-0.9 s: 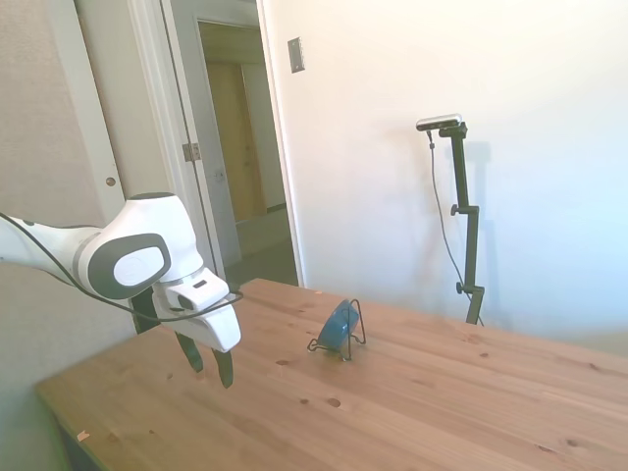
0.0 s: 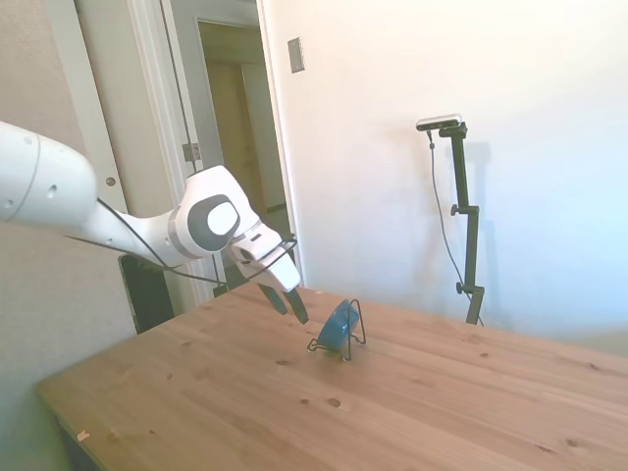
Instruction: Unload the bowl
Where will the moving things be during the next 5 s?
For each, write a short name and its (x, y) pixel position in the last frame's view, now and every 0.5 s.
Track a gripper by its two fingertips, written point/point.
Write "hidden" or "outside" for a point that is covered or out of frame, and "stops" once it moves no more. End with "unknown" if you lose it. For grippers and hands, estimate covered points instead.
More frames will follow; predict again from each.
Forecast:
blue bowl: (339, 326) (339, 326) (339, 326) (338, 325) (338, 323) (338, 321) (321, 312) (266, 319) (266, 359) (284, 372) (287, 374)
gripper: (306, 319)/(288, 311) (328, 314)/(313, 309) (341, 319)/(329, 315) (339, 321)/(328, 318) (339, 322)/(333, 320) (341, 321)/(340, 321) (332, 313)/(332, 313) (282, 319)/(282, 319) (288, 365)/(288, 365) (306, 383)/(306, 383) (310, 386)/(309, 385)

